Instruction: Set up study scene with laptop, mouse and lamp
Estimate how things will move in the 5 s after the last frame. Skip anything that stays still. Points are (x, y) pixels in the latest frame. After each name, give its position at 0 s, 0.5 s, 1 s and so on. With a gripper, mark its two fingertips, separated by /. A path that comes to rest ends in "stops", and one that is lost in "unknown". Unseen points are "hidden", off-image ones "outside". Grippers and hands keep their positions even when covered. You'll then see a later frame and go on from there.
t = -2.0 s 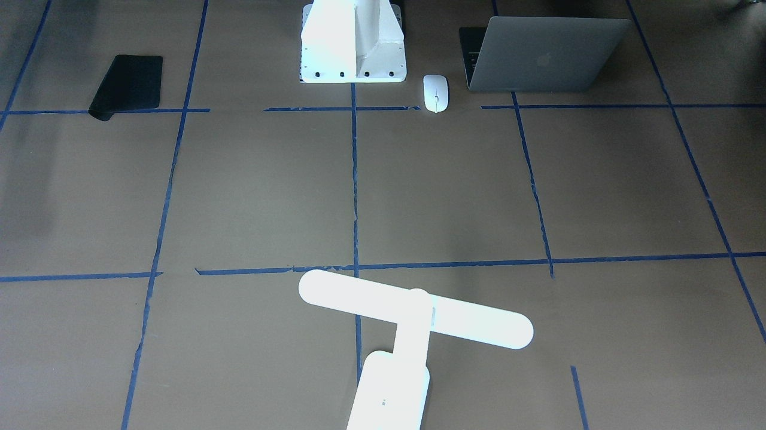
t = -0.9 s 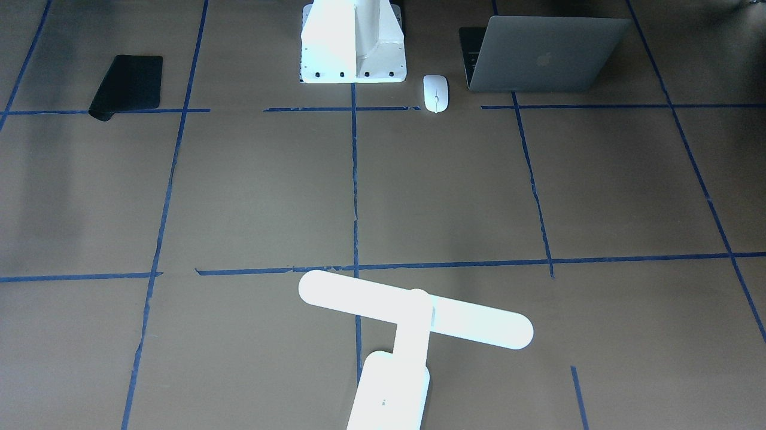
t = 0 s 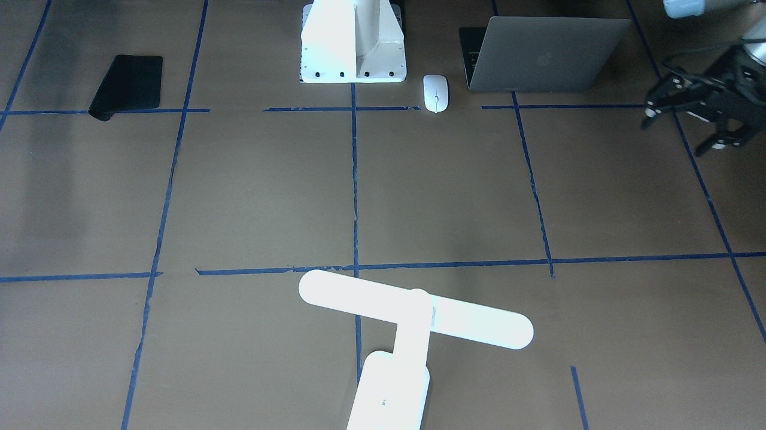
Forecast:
grey laptop: (540, 55) (540, 55) (540, 55) (540, 55) (540, 55) (540, 55) (537, 54) (533, 52) (548, 67) (580, 99) (542, 137)
robot's left gripper: (700, 151)/(649, 128) (591, 76)/(556, 42) (550, 35)/outside (570, 41)/(555, 5) (564, 45)/(552, 9) (561, 51)/(551, 17) (559, 52)/(552, 28) (555, 41)/(554, 38) (572, 45)/(571, 43) (603, 77)/(603, 75) (586, 136)/(586, 133)

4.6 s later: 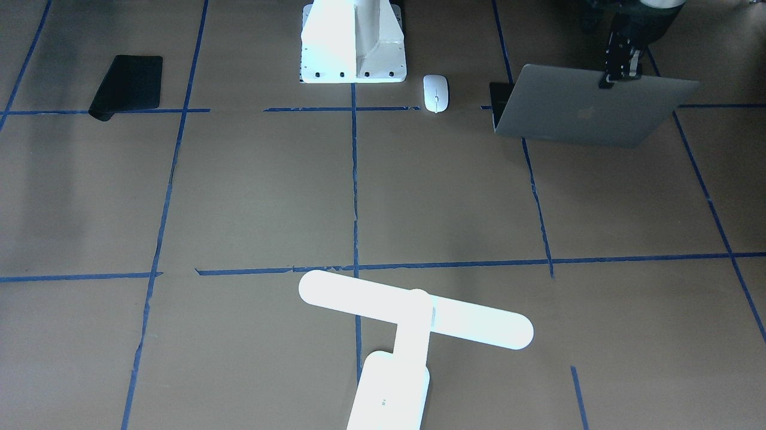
grey laptop: (586, 105) (532, 145) (477, 184) (436, 215) (434, 223) (432, 230) stops
robot's left gripper: (603, 87)/(603, 86) (579, 146)/(579, 144) (511, 192)/(510, 190) (442, 218)/(441, 216) (430, 223)/(429, 221) (440, 237)/(440, 234) (446, 255)/(445, 251) (464, 261)/(456, 235) (536, 223)/(519, 189) (613, 180)/(572, 142) (676, 152)/(625, 140)

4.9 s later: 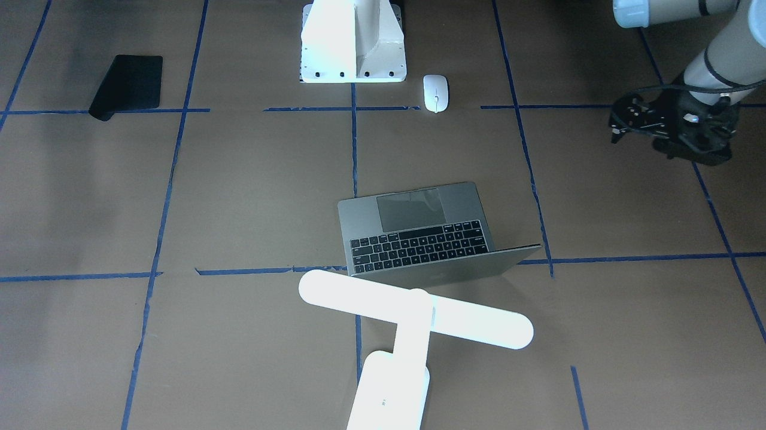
black mouse pad: (128, 85) (128, 85) (128, 85) (128, 85) (128, 85) (128, 85) (130, 85) (140, 93) (162, 116) (202, 176) (243, 221)
robot's left gripper: (669, 154)/(617, 140) (723, 143)/(672, 135) (764, 129)/(713, 122) outside/(717, 120) outside/(719, 119) outside/(721, 117) outside/(721, 116) outside/(721, 116) outside/(719, 116) stops
robot's right gripper: outside (25, 105)/outside (88, 94)/(49, 100) (109, 100)/(73, 105) (107, 98)/(73, 101) (104, 100)/(83, 102) (103, 102)/(94, 103) (106, 102)/(106, 102) (134, 127)/(134, 127) (171, 186)/(171, 186) (220, 253)/(219, 254)

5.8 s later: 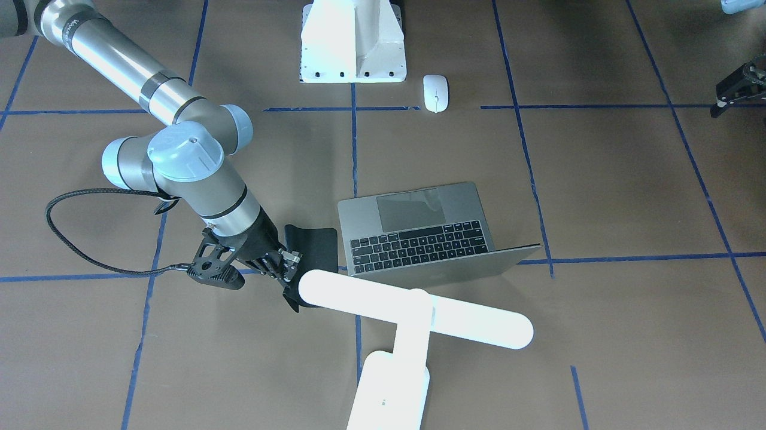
robot's left gripper: (764, 122)/(714, 114) (764, 122)/(714, 114) (748, 111)/(697, 105) (644, 100)/(597, 94) (535, 89)/(493, 87) (479, 72)/(441, 70) (462, 81)/(426, 81) (451, 88)/(416, 88) (452, 89)/(418, 90) (446, 91)/(411, 91) (445, 92)/(411, 93)
robot's right gripper: (290, 284)/(290, 284) (297, 280)/(275, 276) (226, 273)/(178, 273) (76, 244)/(15, 257) outside outside outside stops

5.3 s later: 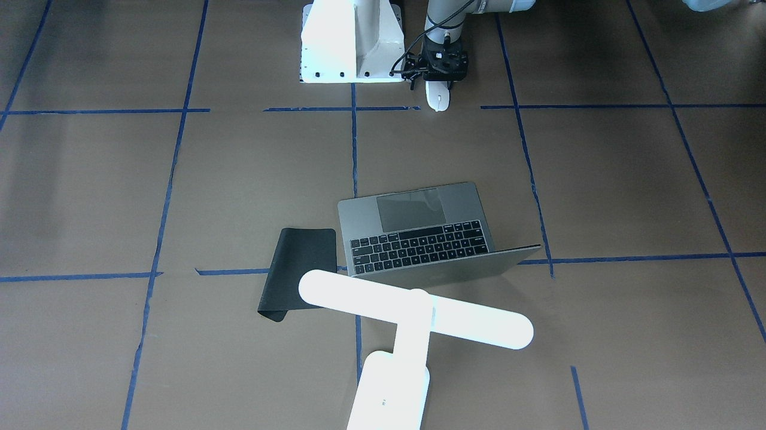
white computer mouse: (437, 93) (436, 94) (434, 94) (433, 94) (424, 99) (414, 105) (384, 140) (352, 184) (320, 228) (293, 266) (294, 267)
robot's left gripper: (446, 93)/(412, 93) (446, 93)/(412, 93) (447, 94)/(413, 94) (444, 94)/(415, 95) (439, 95)/(416, 96) (424, 105)/(400, 106) (396, 140)/(369, 141) (343, 202)/(315, 205) (313, 245)/(283, 249) (309, 256)/(273, 261) (305, 248)/(259, 254)

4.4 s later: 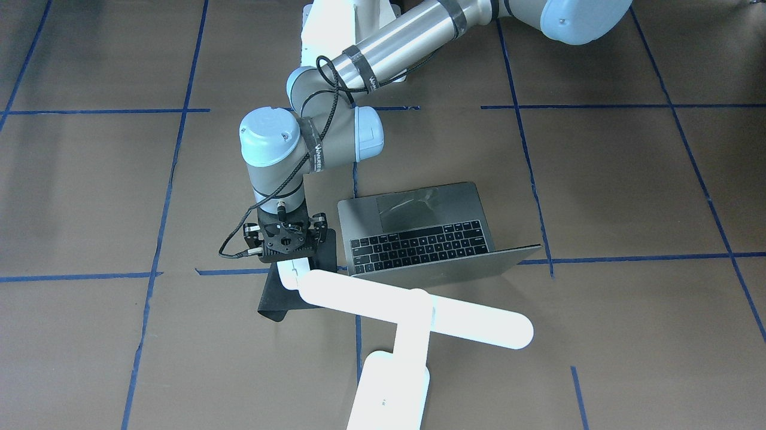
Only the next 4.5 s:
robot's left gripper: (308, 257)/(275, 262) (306, 249)/(260, 255) (307, 236)/(260, 241) (394, 191)/(350, 191) (513, 160)/(469, 154) (679, 147)/(630, 139) outside/(732, 107) outside stops

